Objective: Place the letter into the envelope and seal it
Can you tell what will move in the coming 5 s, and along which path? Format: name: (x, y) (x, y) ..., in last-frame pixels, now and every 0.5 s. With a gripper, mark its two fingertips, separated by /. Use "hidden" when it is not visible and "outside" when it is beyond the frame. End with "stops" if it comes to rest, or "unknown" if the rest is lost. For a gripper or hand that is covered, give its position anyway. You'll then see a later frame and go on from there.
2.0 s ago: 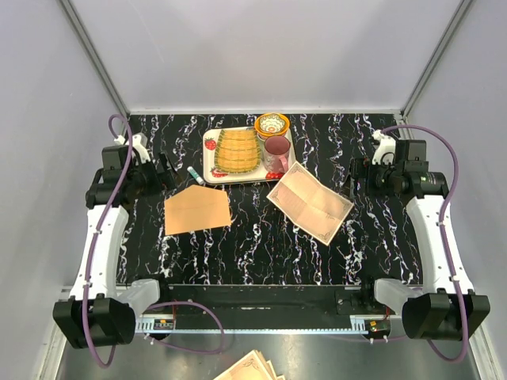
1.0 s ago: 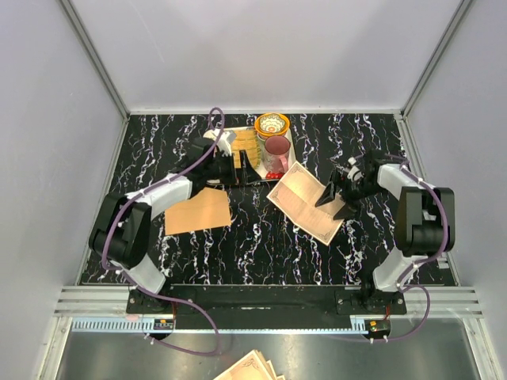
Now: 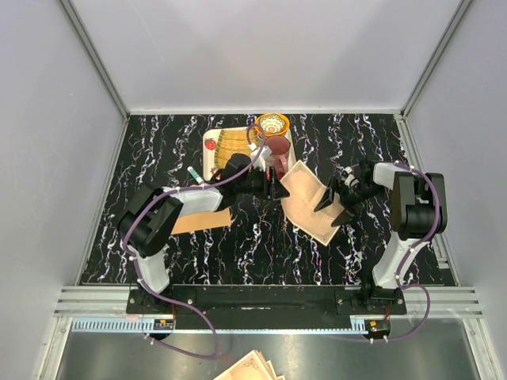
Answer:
cream letter sheet: (311, 203) (311, 203) (318, 205) (322, 209) (325, 203) (329, 208) (324, 203) (315, 193) (306, 194) (306, 190) (302, 188)
robot's left gripper: (279, 191)/(289, 193) (265, 190)/(279, 190) (294, 199)/(294, 199) (303, 211)/(303, 211) (306, 211)/(306, 211) (313, 217)/(313, 217) (300, 213)/(312, 226) (266, 178)/(278, 200) (284, 190)/(288, 215) (285, 208)/(285, 208) (276, 199)/(276, 199)
robot's right gripper: (315, 211)/(331, 225) (315, 211)/(331, 225) (315, 211)/(331, 225) (320, 212)/(337, 223) (331, 198)/(346, 211) (330, 192)/(341, 203) (332, 196)/(332, 196) (331, 185)/(331, 185) (319, 196)/(319, 196) (318, 203)/(321, 184) (331, 205)/(345, 172)

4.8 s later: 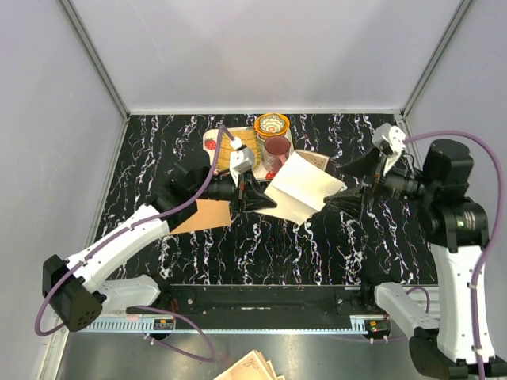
cream letter sheet: (302, 187) (301, 192) (299, 200) (298, 210) (299, 210) (296, 209) (293, 206) (294, 207) (294, 209) (280, 188) (267, 174)
robot's left gripper: (277, 204)/(277, 204) (283, 207)/(283, 207) (288, 210)/(288, 210) (286, 221)/(286, 221) (289, 215)/(289, 215) (264, 182)/(267, 210) (280, 186)/(280, 208) (281, 206)/(281, 206) (280, 208)/(280, 208) (263, 189)/(262, 212) (265, 177)/(264, 185)
robot's right gripper: (325, 198)/(337, 169) (325, 199)/(334, 168) (307, 228)/(310, 196) (305, 221)/(310, 189) (303, 218)/(304, 209) (305, 210)/(305, 210) (299, 210)/(300, 210) (293, 214)/(295, 194) (285, 203)/(285, 203) (276, 170)/(276, 170) (269, 155)/(269, 155)

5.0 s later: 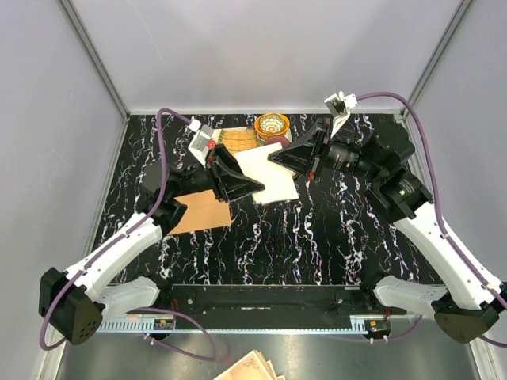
cream letter sheet: (267, 174) (270, 188) (235, 186) (169, 172) (143, 189) (174, 201) (204, 214) (190, 200) (183, 193) (181, 192) hidden
orange envelope: (197, 211) (197, 211) (197, 211) (197, 211) (200, 211) (224, 215) (248, 219) (259, 224) (261, 226) (264, 232) (265, 233)
robot's left gripper: (265, 177)/(264, 184) (261, 190)/(261, 190) (252, 202)/(252, 202) (168, 176)/(168, 176) (137, 192)/(137, 192) (151, 209)/(151, 209) (191, 213)/(191, 213) (184, 201)/(184, 201) (178, 198)/(178, 198) (176, 197)/(176, 197) (175, 194)/(175, 194)
robot's right gripper: (269, 155)/(269, 155) (273, 179)/(283, 154) (281, 207)/(286, 180) (243, 185)/(253, 171) (248, 196)/(258, 184) (254, 197)/(264, 186) (267, 205)/(276, 190) (268, 207)/(267, 186) (252, 218)/(243, 198) (250, 217)/(244, 205) (260, 215)/(260, 215)

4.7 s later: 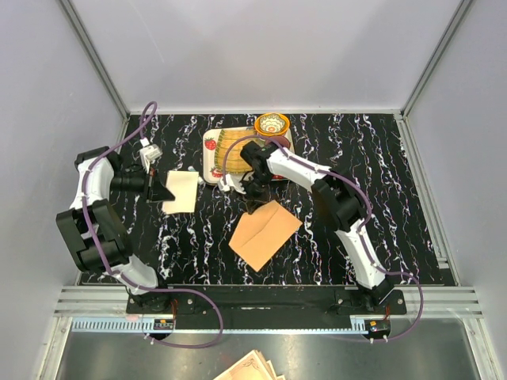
cream letter sheet: (181, 192) hidden hidden hidden hidden hidden hidden (266, 225) (268, 226) (267, 226) hidden
robot's left gripper: (175, 196)/(175, 196) (198, 215)/(198, 215) (245, 217)/(245, 217) (256, 204)/(256, 204) (257, 215)/(257, 215) (254, 220)/(254, 220) (260, 216)/(258, 227) (260, 215)/(259, 227) (262, 216)/(261, 227) (265, 216)/(264, 226) (268, 226)/(268, 227)
robot's right gripper: (250, 214)/(250, 214) (271, 199)/(271, 199) (268, 200)/(268, 200) (266, 202)/(266, 202) (264, 204)/(264, 204) (264, 205)/(264, 205) (265, 208)/(265, 208) (267, 210)/(267, 210) (265, 210)/(265, 210) stops

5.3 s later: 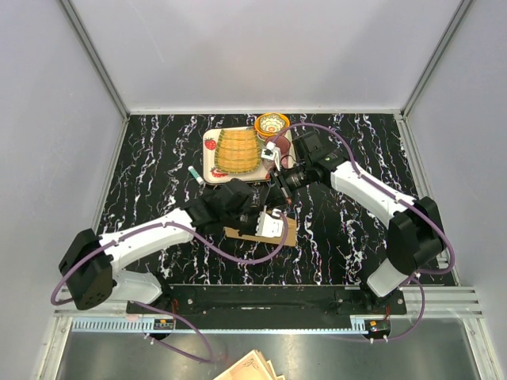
cream letter sheet: hidden hidden hidden hidden hidden (276, 234) (284, 232) (286, 231) stops
orange envelope: (262, 227) (263, 231) (263, 233) (264, 231) (267, 230) (274, 230) (283, 230) (286, 228) stops
robot's left gripper: (270, 228)/(270, 228) (267, 227)/(265, 234) (268, 225)/(268, 225) (270, 231)/(270, 231) (274, 235)/(274, 235) (270, 220)/(268, 239) (194, 166)/(214, 177) (170, 159)/(191, 154) (175, 166)/(192, 159) (180, 173)/(194, 166) (182, 174)/(192, 169)
robot's right gripper: (262, 210)/(262, 210) (263, 214)/(263, 214) (263, 215)/(263, 215) (264, 215)/(264, 215) (265, 219)/(265, 219) (274, 214)/(274, 214) (299, 206)/(299, 206) (303, 207)/(304, 207) (299, 207)/(308, 207) (298, 204)/(311, 204) (295, 198)/(310, 198)

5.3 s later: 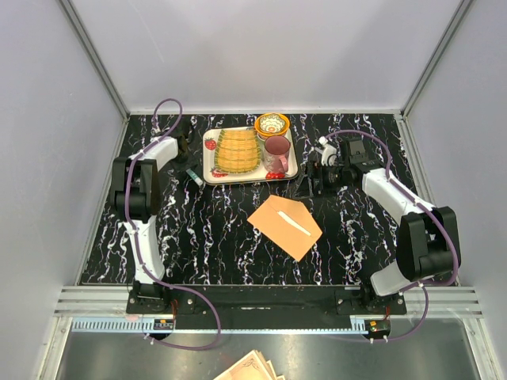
green and white glue stick: (194, 177) (194, 181) (218, 156) (238, 162) (240, 161) (240, 160) (242, 161) (233, 151) (224, 149) (217, 148) (215, 147)
robot's left gripper: (184, 174)/(192, 170) (189, 175)/(192, 173) (216, 138)/(218, 138) (238, 145)/(239, 145) (239, 143)/(240, 143) (239, 142)/(240, 142) (241, 145)/(242, 144) (216, 118)/(217, 116) (213, 125)/(215, 124) (213, 133)/(215, 133) (211, 133)/(213, 132)
robot's right gripper: (294, 197)/(310, 197) (293, 193)/(308, 192) (266, 187)/(274, 177) (244, 195)/(250, 180) (234, 180)/(238, 175) (236, 177)/(237, 176) (239, 180)/(240, 179) (232, 215)/(233, 214) (300, 191)/(302, 190) (319, 194)/(321, 193) (311, 189)/(313, 188)

